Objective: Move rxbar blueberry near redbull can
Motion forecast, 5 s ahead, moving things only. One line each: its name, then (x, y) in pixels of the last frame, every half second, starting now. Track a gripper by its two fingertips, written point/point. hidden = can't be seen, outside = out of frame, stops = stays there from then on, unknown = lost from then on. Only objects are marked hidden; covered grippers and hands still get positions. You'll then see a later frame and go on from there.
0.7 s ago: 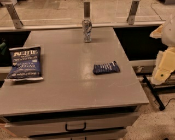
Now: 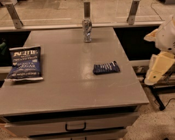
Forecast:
dark blue RXBAR snack bar: (106, 68) (106, 68) (106, 68) (106, 68) (106, 66) (108, 63) (116, 51) (115, 48) (112, 44) (109, 40) (106, 41)
robot gripper with yellow fingers: (148, 83)/(145, 38) (130, 82)/(127, 45) (119, 82)/(116, 50) (112, 80)/(110, 59) (110, 75)/(109, 60) (111, 69)/(111, 58) (120, 56)/(120, 46) (119, 53)/(119, 43) (116, 48)/(116, 39) (113, 44)/(113, 35) (110, 45)/(110, 36)

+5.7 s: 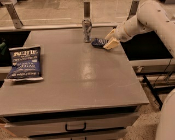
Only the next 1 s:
robot gripper with yellow fingers: (104, 47)/(105, 39) (105, 49)/(108, 34) (109, 51)/(116, 22)

